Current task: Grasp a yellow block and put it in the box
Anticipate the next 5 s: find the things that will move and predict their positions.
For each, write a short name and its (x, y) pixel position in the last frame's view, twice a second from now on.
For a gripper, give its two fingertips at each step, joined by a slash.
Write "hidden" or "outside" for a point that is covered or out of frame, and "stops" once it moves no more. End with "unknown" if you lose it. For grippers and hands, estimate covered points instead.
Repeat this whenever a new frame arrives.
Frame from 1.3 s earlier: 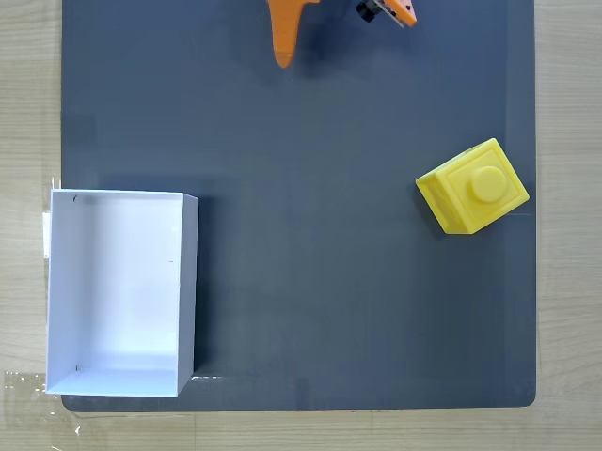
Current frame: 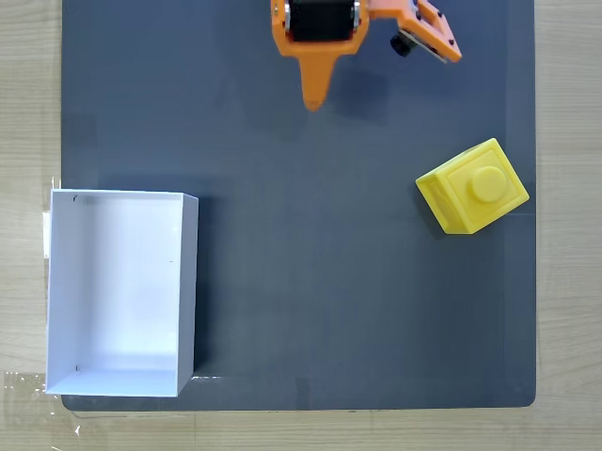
yellow block: (472, 187) (472, 187) (472, 187) (472, 187) (472, 185) (468, 186) (365, 219) (237, 260) (108, 302) (108, 311) (125, 319)
gripper: (314, 103)/(315, 105) (417, 97)/(435, 125) (423, 122)/(488, 201) (439, 163)/(500, 232) (432, 173)/(478, 224) (439, 178)/(475, 218) (446, 237)/(495, 290) (144, 307)/(122, 384) (83, 280)/(49, 341) (118, 294)/(94, 348) (137, 298)/(115, 377)

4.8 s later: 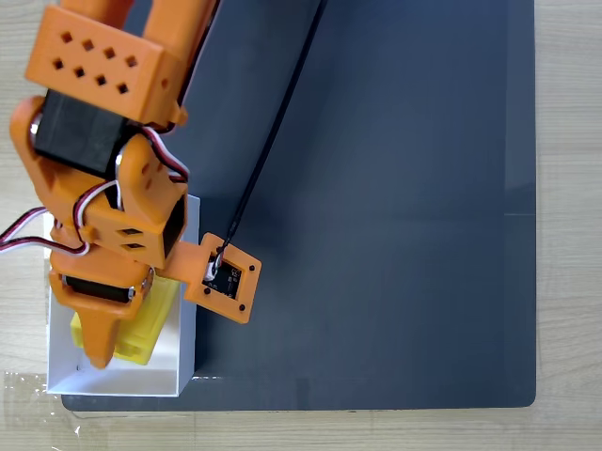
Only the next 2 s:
yellow block: (127, 312) (121, 331) stops
gripper: (132, 296)/(113, 356) (129, 304)/(104, 388) (105, 217)/(90, 234) (302, 67)/(302, 67) (314, 58)/(314, 58)

